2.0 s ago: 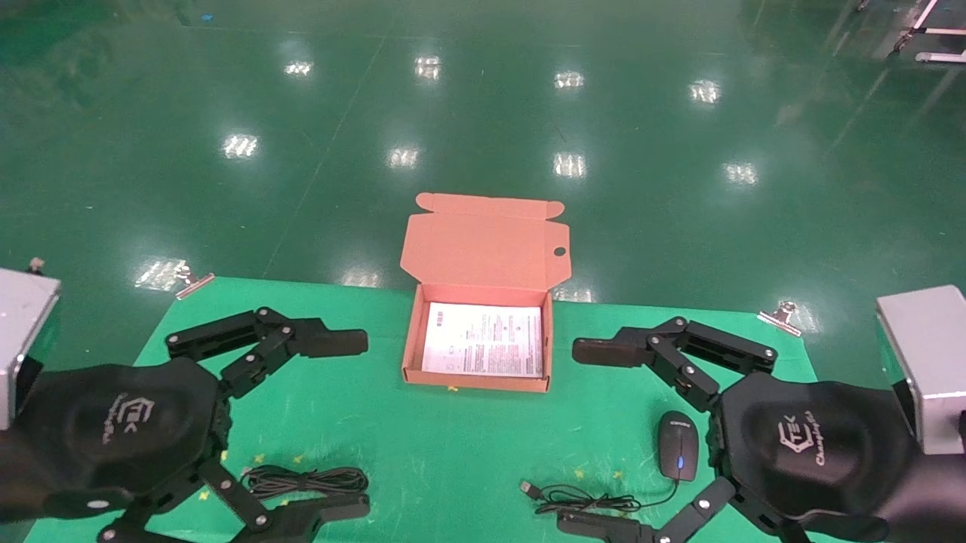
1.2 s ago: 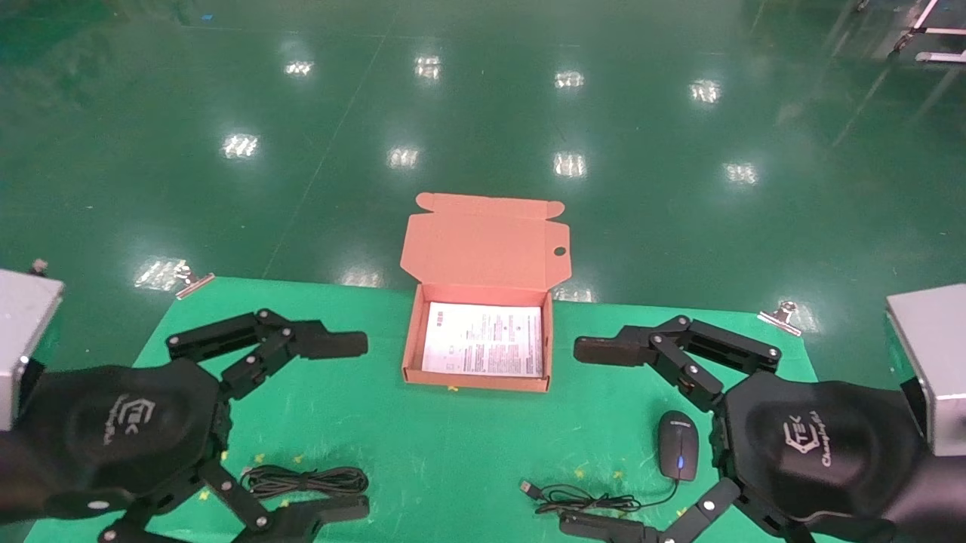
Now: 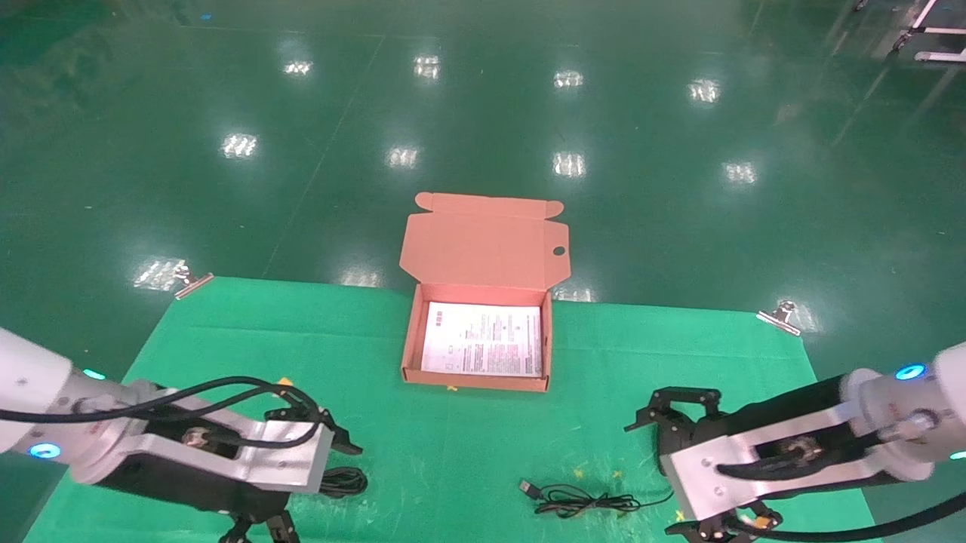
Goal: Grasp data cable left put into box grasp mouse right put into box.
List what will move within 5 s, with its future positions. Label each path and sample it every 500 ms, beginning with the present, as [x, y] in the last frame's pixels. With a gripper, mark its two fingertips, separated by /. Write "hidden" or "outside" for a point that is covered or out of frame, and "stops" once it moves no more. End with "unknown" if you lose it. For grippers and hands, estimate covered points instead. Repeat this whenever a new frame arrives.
black coiled data cable: [305, 481] [305, 481] [305, 481] [305, 481] [305, 481] [305, 481] [305, 481] [306, 480] [314, 338] [326, 201] [340, 131]
black wired mouse: [678, 445] [678, 445] [678, 445] [678, 445] [678, 445] [678, 445] [678, 445] [678, 445] [609, 328] [548, 207] [481, 166]
robot's left gripper: outside/[352, 472] [311, 536]/[328, 463] [305, 525]/[313, 460] [304, 523]/[308, 462] [298, 522]/[301, 463] [299, 518]/[302, 466] [303, 508]/[305, 478] [306, 480]/[307, 470] [305, 346]/[305, 338] [326, 220]/[327, 212] [338, 155]/[337, 146]
robot's right gripper: [662, 530]/[629, 449] [643, 515]/[617, 445] [615, 523]/[597, 456] [606, 526]/[592, 462] [615, 533]/[601, 471] [614, 531]/[601, 475] [608, 518]/[601, 486] [604, 492]/[602, 483] [609, 324]/[609, 320] [542, 150]/[543, 145] [488, 68]/[488, 63]

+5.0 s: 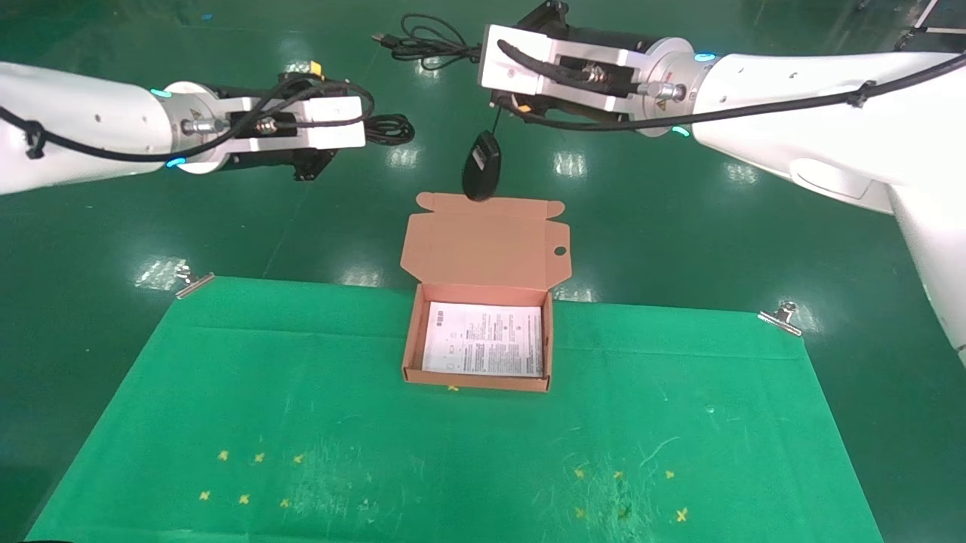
black coiled data cable: [340, 131] [324, 176] [276, 238] [278, 241] [278, 241] [278, 241] [353, 271] [425, 301] [481, 324] [481, 325] [472, 333]
black wired mouse: [481, 166] [518, 205] [477, 244] [463, 314] [472, 340] [474, 350] [473, 352] [472, 353] [472, 353] [469, 354] [456, 357]
robot's left gripper: [338, 155]/[337, 146] [326, 175]/[326, 166] [290, 239]/[290, 232] [273, 252]/[272, 244] [272, 252]/[272, 244] [275, 253]/[274, 245] [339, 278]/[340, 271] [427, 306]/[428, 300] [464, 325]/[465, 318] [471, 326]/[473, 318] [457, 280]/[460, 256]
robot's right gripper: [488, 68]/[488, 63] [474, 92]/[475, 87] [457, 168]/[457, 164] [439, 235]/[440, 231] [470, 296]/[471, 292] [491, 327]/[492, 323] [512, 295]/[515, 281] [599, 277]/[609, 237] [660, 300]/[676, 240] [668, 303]/[685, 239] [665, 252]/[684, 185]

